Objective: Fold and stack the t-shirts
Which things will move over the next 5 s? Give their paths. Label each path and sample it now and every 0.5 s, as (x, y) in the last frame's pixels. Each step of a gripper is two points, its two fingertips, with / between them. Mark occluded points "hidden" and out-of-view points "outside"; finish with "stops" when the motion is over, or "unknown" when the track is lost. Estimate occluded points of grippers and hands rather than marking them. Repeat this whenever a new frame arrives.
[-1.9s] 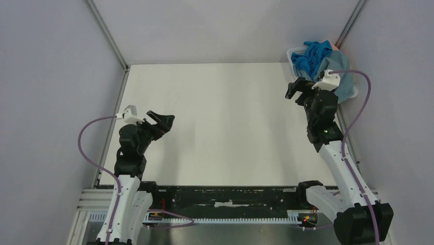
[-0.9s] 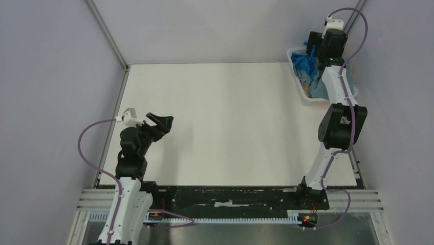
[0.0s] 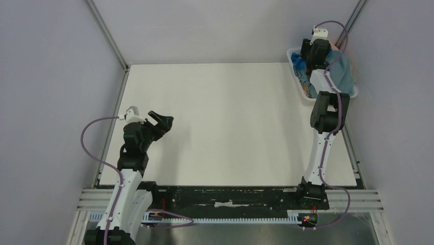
bright blue t-shirt: (312, 59) (311, 58) (313, 42) (256, 45) (214, 100) (228, 126) (235, 137) (238, 129) (241, 124) stops
robot's left gripper: (160, 126)/(171, 117) (160, 126)/(171, 117) (159, 125)/(171, 116) (161, 125)/(172, 117) (160, 128)/(172, 120) (167, 133)/(177, 123) (198, 153)/(213, 149) (201, 145)/(218, 141) (198, 128)/(215, 125) (186, 142)/(203, 138) (192, 142)/(202, 140)
robot's right gripper: (306, 50)/(318, 51) (317, 40)/(317, 40) outside outside (239, 16)/(239, 16) (287, 101)/(288, 101) (286, 101)/(306, 107) (276, 127)/(295, 132) (275, 128)/(293, 132) (274, 130)/(292, 134) (269, 137)/(286, 139)

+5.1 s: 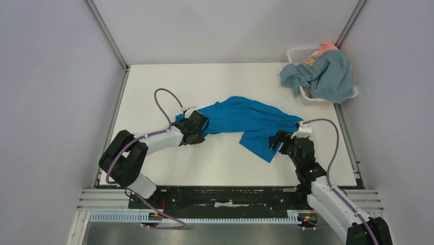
bright blue t-shirt: (242, 123) (243, 123) (246, 123) (246, 121) (243, 115) (234, 102) (244, 85) (228, 120) (222, 139) (220, 143) (218, 143)
robot's left gripper: (198, 140)/(200, 139) (195, 141)/(195, 141) (193, 140)/(193, 140) (193, 138)/(193, 138) (190, 115)/(190, 115) (162, 85)/(162, 85) (106, 66)/(106, 66) (123, 53)/(123, 53) (163, 91)/(174, 88) (165, 95)/(179, 90) (174, 123)/(188, 117)
robot's right gripper: (269, 137)/(286, 139) (258, 144)/(277, 142) (259, 155)/(276, 152) (260, 152)/(264, 151) (276, 119)/(276, 119) (304, 69)/(304, 69) (368, 28)/(368, 28) (337, 28)/(338, 28) (258, 80)/(265, 79) (249, 83)/(267, 81) (249, 121)/(266, 119)

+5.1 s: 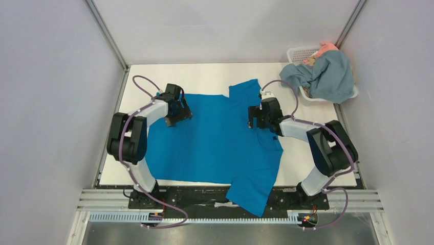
bright blue t-shirt: (218, 143) (222, 129) (226, 121) stops
robot's left gripper: (176, 124)/(190, 118) (183, 109)/(195, 103) (187, 103)/(200, 96) (169, 122)/(183, 114) (151, 152)/(163, 140) (153, 156)/(164, 145) (157, 150)/(162, 143) (161, 146)/(161, 146) stops
robot's right gripper: (249, 122)/(267, 121) (254, 105)/(271, 107) (258, 95)/(274, 97) (262, 117)/(280, 116) (260, 130)/(278, 128) (260, 132)/(278, 130) (259, 138)/(277, 136) (258, 144)/(276, 140) (253, 150)/(270, 145) (250, 181)/(265, 169) (258, 174)/(261, 172)

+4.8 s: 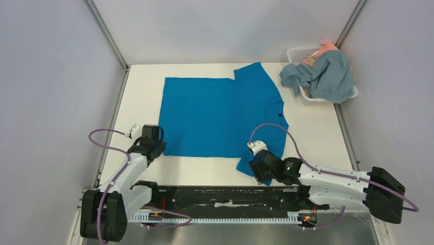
bright blue t-shirt: (226, 121) (226, 120) (224, 112) (223, 105) (224, 104) (224, 104) (226, 109) (229, 128) (228, 137) (229, 140) (230, 140)
robot's left gripper: (161, 147)/(161, 147) (162, 146)/(162, 146) (162, 135)/(162, 135) (162, 120)/(162, 120) (160, 115)/(165, 106) (169, 111)/(178, 100) (183, 118)/(191, 108) (183, 145)/(194, 135) (181, 156)/(193, 146) (178, 148)/(190, 138) (162, 123)/(171, 111)
robot's right gripper: (256, 177)/(265, 171) (264, 168)/(264, 168) (262, 135)/(263, 135) (262, 114)/(263, 114) (257, 101)/(265, 100) (249, 110)/(266, 106) (247, 129)/(263, 126) (258, 148)/(274, 148) (258, 157)/(274, 156) (258, 160)/(274, 161) (258, 131)/(276, 133)

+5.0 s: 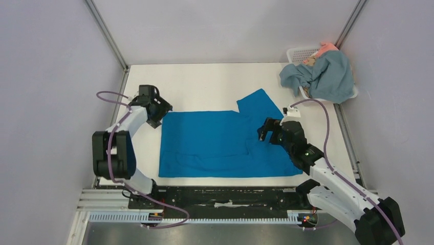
bright blue t-shirt: (230, 140) (230, 140) (230, 140) (230, 140) (230, 140) (230, 142) (230, 143) (230, 148) (230, 152) stops
robot's left gripper: (161, 122)/(171, 110) (165, 114)/(173, 104) (171, 112)/(171, 112) (172, 113)/(172, 113) (172, 113)/(172, 113) (172, 114)/(172, 114) (175, 118)/(175, 118) (169, 126)/(169, 126) (168, 129)/(168, 129) (159, 144)/(167, 136) (166, 138)/(176, 127)
robot's right gripper: (258, 130)/(276, 131) (259, 122)/(277, 123) (258, 120)/(276, 121) (253, 88)/(270, 89) (252, 88)/(267, 87) (260, 94)/(260, 94) (265, 102)/(265, 102) (270, 120)/(271, 120) (274, 132)/(275, 132) (274, 145)/(281, 146) (264, 141)/(282, 141)

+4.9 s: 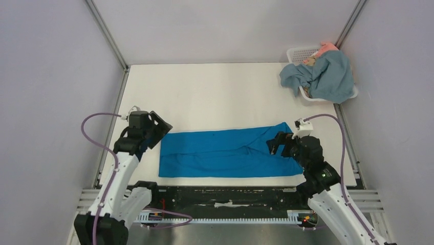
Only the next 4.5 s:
bright blue t-shirt: (230, 153) (230, 153) (228, 141) (230, 125) (232, 125) (232, 128) (233, 129) (233, 129) (233, 127) (232, 118)
robot's left gripper: (161, 138)/(171, 127) (179, 146)/(191, 137) (185, 150)/(198, 141) (225, 154)/(237, 147) (232, 164)/(245, 157) (220, 163)/(236, 160) (207, 181)/(217, 181) (212, 189)/(215, 189) (216, 188)/(216, 188) (219, 156)/(219, 156)
robot's right gripper: (266, 142)/(284, 141) (258, 145)/(275, 147) (251, 113)/(266, 117) (218, 80)/(230, 81) (218, 73)/(231, 76) (231, 68)/(248, 67) (248, 154)/(265, 150) (251, 180)/(263, 174) (257, 185)/(257, 185) (252, 157)/(252, 157)

